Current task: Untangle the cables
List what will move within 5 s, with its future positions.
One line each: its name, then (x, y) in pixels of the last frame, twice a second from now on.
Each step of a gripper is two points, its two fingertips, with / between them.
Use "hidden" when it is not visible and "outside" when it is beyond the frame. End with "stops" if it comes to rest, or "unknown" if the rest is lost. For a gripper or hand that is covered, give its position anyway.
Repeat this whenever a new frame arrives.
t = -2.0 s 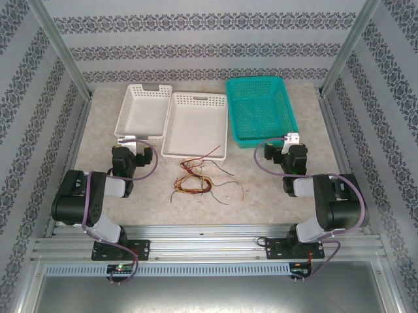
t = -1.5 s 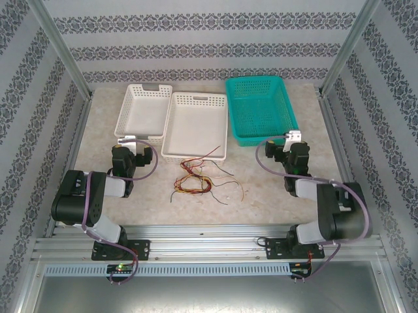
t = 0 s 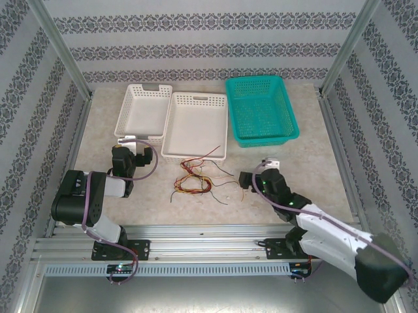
robot's left gripper: (124, 146)/(146, 146) (124, 145)/(146, 146) (124, 145)/(146, 146) (121, 148)/(144, 148) (108, 143)/(131, 136) (113, 143)/(132, 130) (121, 164)/(142, 154) (124, 166)/(146, 157) (127, 168)/(149, 160) stops
robot's right gripper: (245, 173)/(266, 174) (232, 161)/(254, 162) (235, 142)/(255, 146) (230, 142)/(250, 145) (231, 141)/(253, 144) (217, 164)/(237, 164) (199, 187)/(218, 183) (187, 178)/(203, 175) (195, 184)/(210, 178) (191, 185)/(202, 179) (196, 182)/(199, 181)

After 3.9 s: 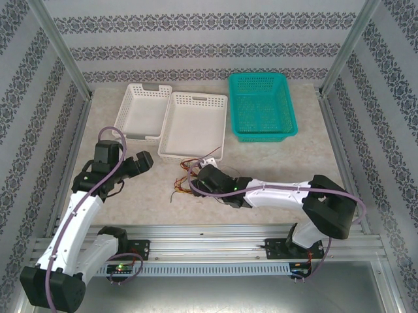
tangled red, yellow and black cables: (199, 179) (199, 179) (199, 179) (200, 177) (204, 166) (204, 167) (206, 162) (210, 159) (210, 160) (208, 162) (207, 169)
robot's left gripper: (127, 168)/(148, 159) (129, 169)/(150, 160) (129, 169)/(151, 161) (130, 169)/(152, 161) (145, 168)/(164, 162) (168, 167)/(179, 161) (188, 170)/(194, 166) (200, 175)/(204, 172) (201, 175)/(204, 174) (201, 176)/(201, 176) (195, 186)/(195, 186)
robot's right gripper: (194, 183)/(209, 177) (190, 185)/(202, 179) (195, 183)/(200, 180) (200, 181)/(200, 181) (202, 170)/(202, 169) (205, 169)/(205, 169) (209, 166)/(209, 166) (208, 163)/(209, 162) (207, 163)/(208, 163) (207, 165)/(208, 165) (218, 163)/(228, 158)

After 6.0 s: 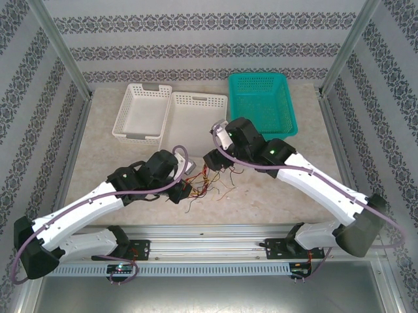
tangled red, yellow and black cables: (206, 183) (210, 182) (210, 182) (209, 176) (208, 168) (204, 166) (203, 159) (204, 153) (207, 148) (208, 146) (208, 143)
robot's left gripper: (190, 189)/(191, 189) (190, 189)/(190, 190) (189, 187)/(189, 188) (183, 182)/(184, 183) (171, 176)/(172, 176) (169, 178)/(169, 178) (178, 170)/(179, 170) (182, 166)/(183, 165) (184, 161)/(185, 161) stops
robot's right gripper: (207, 157)/(223, 147) (206, 167)/(218, 158) (208, 170)/(216, 165) (221, 164)/(222, 163) (241, 161)/(242, 160) (251, 158)/(258, 158) (242, 167)/(250, 166) (214, 182)/(225, 178) (207, 177)/(220, 173) (201, 169)/(214, 165) (210, 161)/(210, 161)

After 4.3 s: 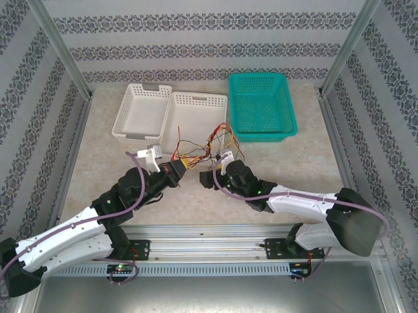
tangled red, yellow and black cables: (208, 147) (208, 144) (201, 143) (196, 148) (202, 161) (204, 164) (203, 163) (207, 166) (213, 171) (221, 179) (221, 180)
robot's left gripper: (185, 160)/(186, 160) (187, 159)/(188, 159) (173, 155)/(173, 155) (165, 164)/(166, 164) (161, 166)/(161, 167) (142, 168)/(143, 168) (136, 169)/(137, 169) (157, 170)/(158, 170) (193, 172)/(193, 173) (199, 174)/(200, 174) (201, 172)/(202, 173)
robot's right gripper: (201, 172)/(215, 167) (203, 164)/(212, 162) (222, 162)/(222, 162) (254, 160)/(254, 160) (284, 152)/(285, 152) (291, 152)/(291, 152) (288, 154)/(289, 154) (285, 148)/(296, 153) (232, 166)/(245, 158) (215, 175)/(225, 164) (212, 170)/(214, 167)

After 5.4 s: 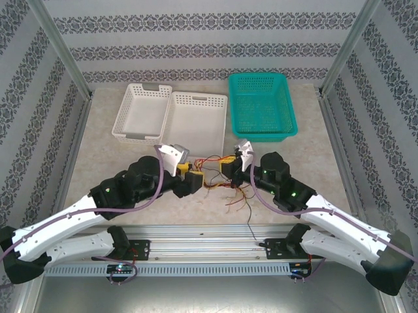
tangled red, yellow and black cables: (221, 180) (221, 177) (221, 174) (221, 173) (221, 172) (220, 172) (214, 175) (198, 163) (184, 162) (194, 160) (195, 155)
robot's left gripper: (192, 166)/(204, 174) (190, 178)/(203, 187) (195, 172)/(210, 181) (200, 170)/(205, 174) (203, 166)/(211, 172) (207, 162)/(210, 164) (204, 160)/(205, 161) (191, 148)/(192, 149) (167, 146)/(168, 147) (181, 143)/(182, 143) (185, 141)/(186, 141)
robot's right gripper: (219, 161)/(219, 161) (220, 154)/(220, 154) (217, 155)/(217, 155) (217, 155)/(217, 155) (216, 155)/(216, 155) (215, 155)/(215, 155) (226, 150)/(226, 150) (281, 128)/(281, 128) (279, 124)/(280, 124) (216, 163)/(225, 157) (207, 169)/(217, 161)

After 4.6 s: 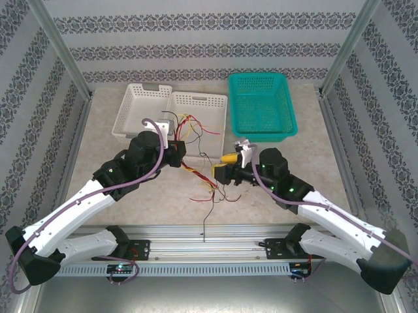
tangled red, yellow and black cables: (196, 160) (195, 154) (194, 147) (196, 151) (199, 159) (201, 160) (203, 158) (205, 156) (206, 156) (204, 160) (212, 161)
robot's left gripper: (183, 143)/(184, 143) (184, 140)/(185, 140) (171, 142)/(172, 143) (177, 150)/(178, 150) (175, 155)/(176, 156) (185, 153)/(186, 153) (181, 148)/(182, 148) (187, 147)/(188, 147) (191, 147)/(192, 147) (190, 146)/(191, 146) (174, 148)/(190, 145)
robot's right gripper: (212, 166)/(222, 159) (207, 169)/(215, 164) (239, 147)/(239, 147) (262, 145)/(262, 145) (244, 148)/(252, 147) (222, 164)/(233, 155) (244, 146)/(262, 142) (208, 170)/(221, 158) (194, 178)/(206, 162) (200, 164)/(201, 164) (226, 154)/(226, 154)

